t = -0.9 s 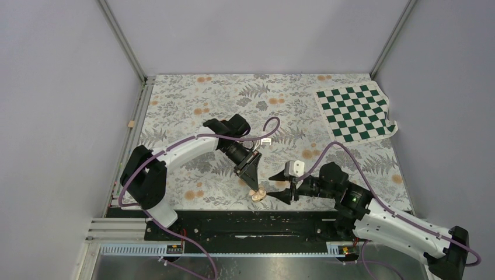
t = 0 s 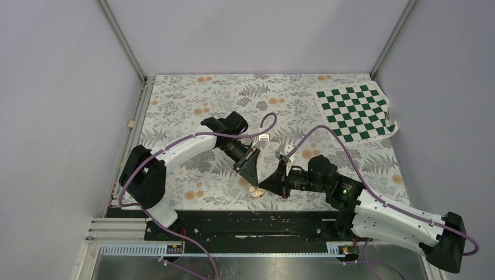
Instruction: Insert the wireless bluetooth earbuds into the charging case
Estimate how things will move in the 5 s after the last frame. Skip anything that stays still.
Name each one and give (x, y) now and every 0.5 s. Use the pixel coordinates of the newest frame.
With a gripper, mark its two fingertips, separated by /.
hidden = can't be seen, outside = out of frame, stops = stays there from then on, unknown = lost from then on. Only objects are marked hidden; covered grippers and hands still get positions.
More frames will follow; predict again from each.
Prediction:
beige earbud charging case: (258, 192) (258, 192) (258, 178) (260, 153) (261, 146) stops
robot's left gripper: (257, 186)/(258, 186) (257, 185)/(258, 186) (258, 183)/(259, 184) (257, 149)/(258, 149) (258, 144)/(259, 142) (258, 144)/(258, 143) (257, 144)/(258, 143) (258, 144)/(258, 143) (258, 144)/(259, 143) (257, 145)/(260, 141) (255, 143)/(258, 138)
robot's right gripper: (259, 185)/(259, 185) (260, 185)/(260, 185) (267, 175)/(270, 171) (283, 163)/(289, 164) (262, 158)/(266, 160) (262, 152)/(266, 154) (261, 148)/(266, 148) stops

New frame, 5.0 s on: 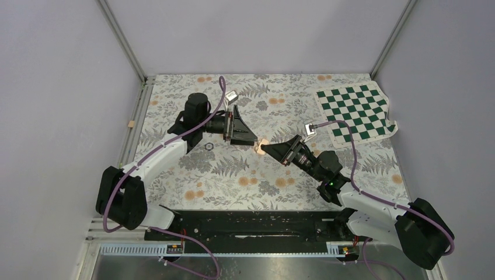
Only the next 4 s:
beige earbud charging case: (261, 146) (259, 148) (258, 148) (260, 148) (260, 148) (265, 148) (281, 141) (288, 146) (288, 146)
robot's left gripper: (254, 143)/(257, 138) (254, 146)/(258, 139) (257, 147)/(261, 140) (255, 147)/(259, 140) (253, 141)/(256, 135) (234, 129)/(245, 125) (221, 151)/(236, 146) (218, 148)/(234, 144) (204, 135)/(223, 132)
robot's right gripper: (262, 146)/(263, 146) (260, 146)/(261, 147) (258, 146)/(259, 147) (260, 147)/(262, 148) (260, 148)/(261, 149) (264, 146)/(267, 148) (279, 138)/(283, 141) (291, 140)/(309, 146) (325, 140)/(348, 148)

